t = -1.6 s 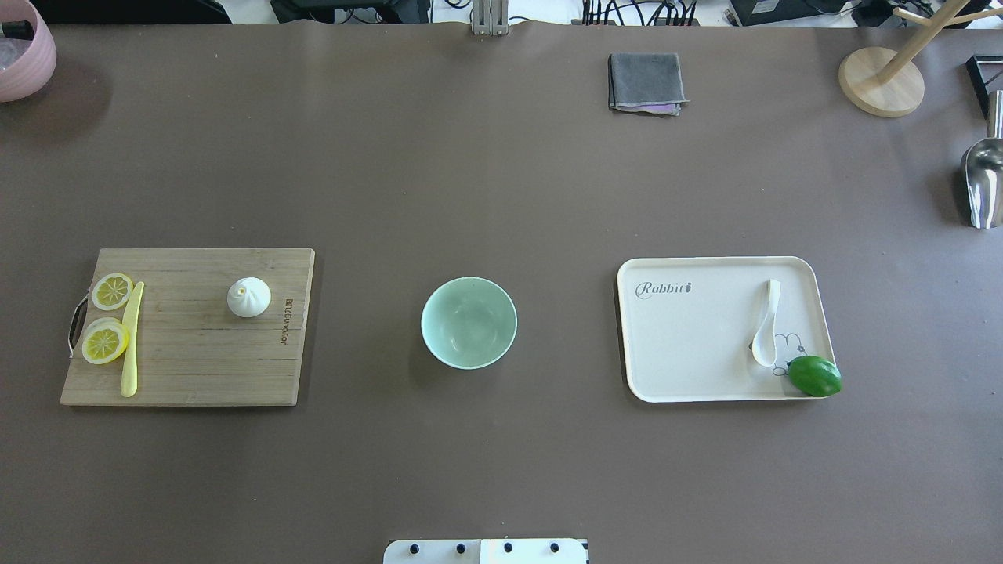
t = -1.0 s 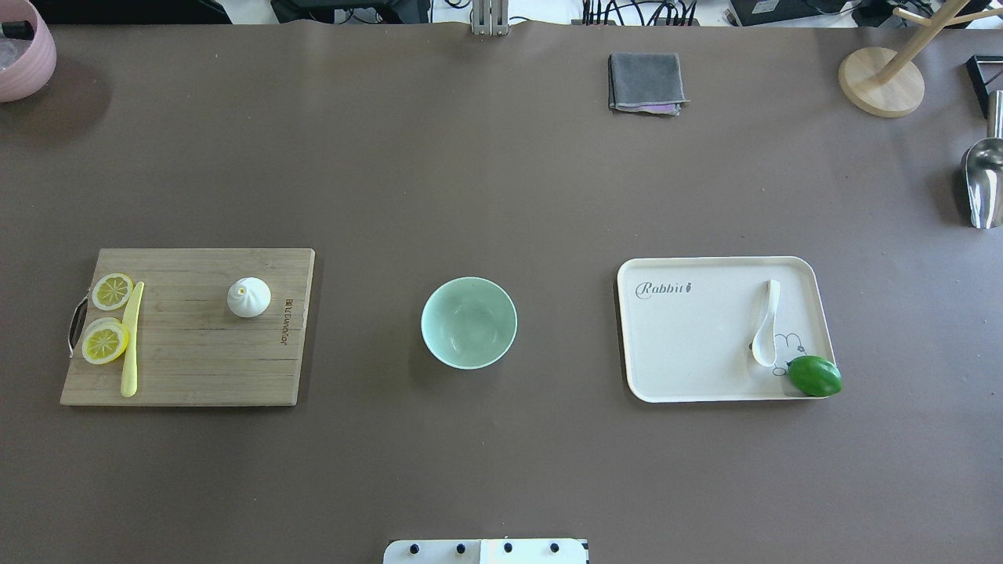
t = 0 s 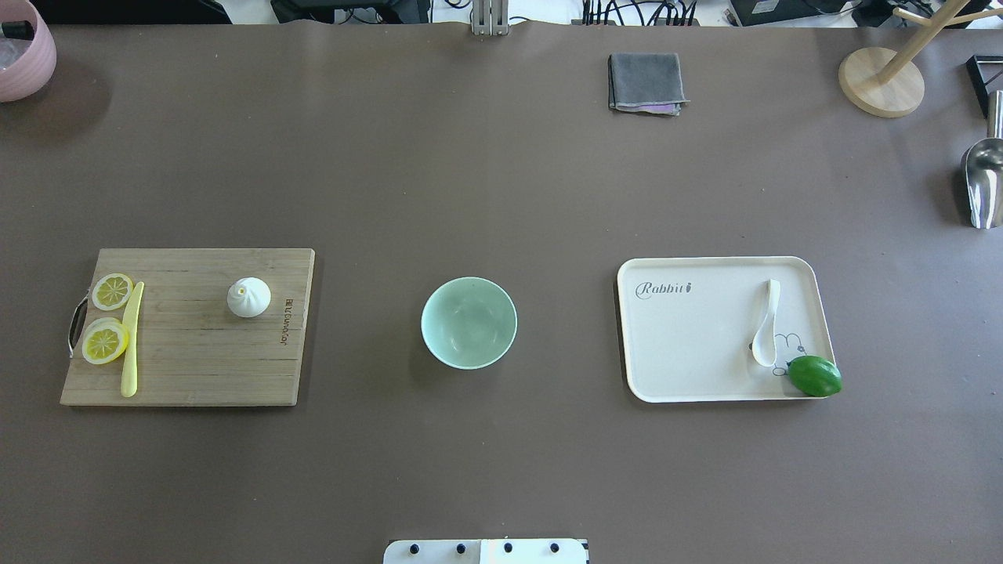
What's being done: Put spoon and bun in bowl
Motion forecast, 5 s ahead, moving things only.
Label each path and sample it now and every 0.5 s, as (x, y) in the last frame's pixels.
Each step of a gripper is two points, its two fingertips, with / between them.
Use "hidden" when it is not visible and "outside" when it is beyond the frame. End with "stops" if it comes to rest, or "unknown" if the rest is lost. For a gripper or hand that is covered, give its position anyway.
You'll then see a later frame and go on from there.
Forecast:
white ceramic spoon: (766, 326) (766, 326) (766, 326) (766, 326) (766, 326) (766, 326) (767, 327) (768, 328) (754, 323) (713, 321) (627, 334)
robot's left gripper: outside outside outside outside outside outside outside outside outside outside outside/(62, 251)
robot's right gripper: outside outside (912, 244)/(970, 255) (791, 255)/(847, 270) (767, 279)/(819, 293) (755, 295)/(797, 305) (760, 301)/(784, 307) (765, 304)/(776, 306) (755, 299)/(766, 302) (718, 288)/(728, 292) (638, 304)/(648, 309)

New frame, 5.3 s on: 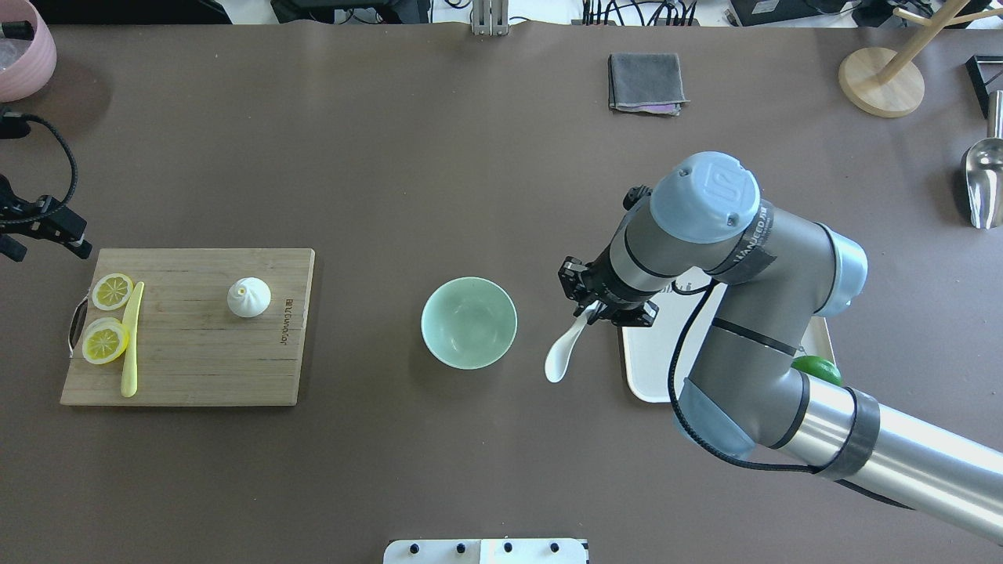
white ceramic spoon: (569, 343) (520, 337) (491, 319) (480, 315) stops
white steamed bun: (249, 296) (249, 296) (249, 296) (249, 296) (249, 296) (249, 296) (249, 296) (251, 296) (299, 304) (390, 335) (444, 348)
robot's left gripper: (23, 255)/(85, 253) (67, 253)/(128, 249) (88, 262)/(149, 256) (123, 290)/(185, 283) (167, 320)/(227, 314) (204, 312)/(261, 306) (219, 302)/(266, 299) (237, 300)/(253, 299) (286, 301)/(290, 301) (389, 341)/(394, 340) (439, 350)/(444, 348)
robot's right gripper: (582, 312)/(592, 317) (533, 305)/(543, 311) (509, 282)/(518, 289) (505, 272)/(515, 280) (498, 238)/(542, 277) (530, 219)/(578, 259) (549, 220)/(599, 258) (578, 204)/(629, 241) (641, 210)/(696, 243) (669, 211)/(725, 243) (672, 212)/(728, 243)

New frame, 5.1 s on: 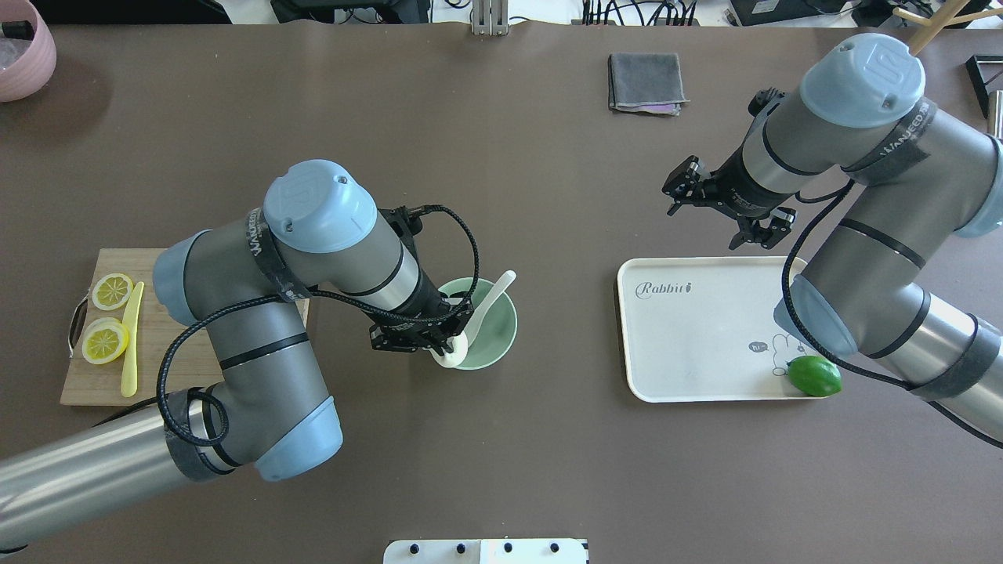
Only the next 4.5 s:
robot's left gripper: (442, 349)/(446, 348) (453, 343)/(459, 340) (374, 310)/(429, 293) (199, 249)/(263, 248) (27, 201)/(92, 216) outside outside outside outside outside
robot's right gripper: (672, 212)/(728, 243) (674, 210)/(730, 241) (698, 201)/(756, 231) (767, 188)/(830, 206) (872, 178)/(940, 181) (987, 192)/outside outside outside outside outside

